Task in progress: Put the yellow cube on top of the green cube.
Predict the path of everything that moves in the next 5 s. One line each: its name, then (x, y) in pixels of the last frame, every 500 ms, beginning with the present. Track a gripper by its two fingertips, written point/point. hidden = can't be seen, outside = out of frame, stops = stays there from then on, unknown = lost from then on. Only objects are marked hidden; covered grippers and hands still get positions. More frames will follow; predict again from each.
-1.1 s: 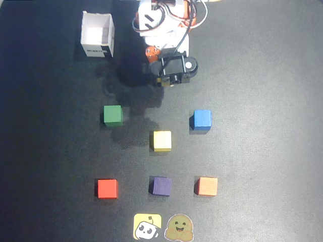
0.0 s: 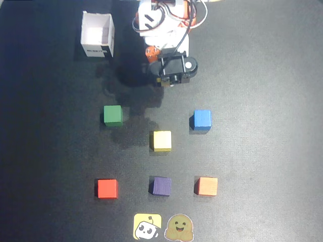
yellow cube: (163, 141) (163, 141) (163, 141) (163, 141) (163, 141) (163, 141) hidden (163, 141) (163, 141) (158, 136) (141, 122)
gripper: (169, 84)/(168, 84) (169, 84)/(168, 84) (169, 84)/(168, 84) (169, 84)/(168, 84) (169, 85)/(164, 85) (168, 98)/(156, 98) (171, 127)/(155, 127) (175, 139)/(159, 139) (174, 141)/(162, 141) (174, 137)/(164, 136) (159, 131)/(148, 130)

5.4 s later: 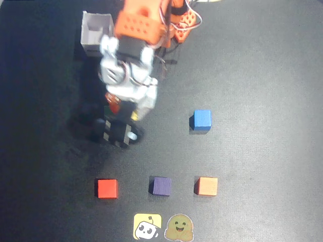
yellow cube: (128, 111) (122, 109) (116, 107) (112, 107) stops
gripper: (136, 117)/(126, 115) (129, 110)/(119, 108) (120, 109)/(110, 108) (121, 109)/(110, 108) (121, 111)/(110, 110) (121, 112)/(109, 111) (121, 112)/(103, 110) (122, 106)/(102, 103) (152, 90)/(148, 90) (163, 89)/(162, 89) (163, 84)/(163, 84)

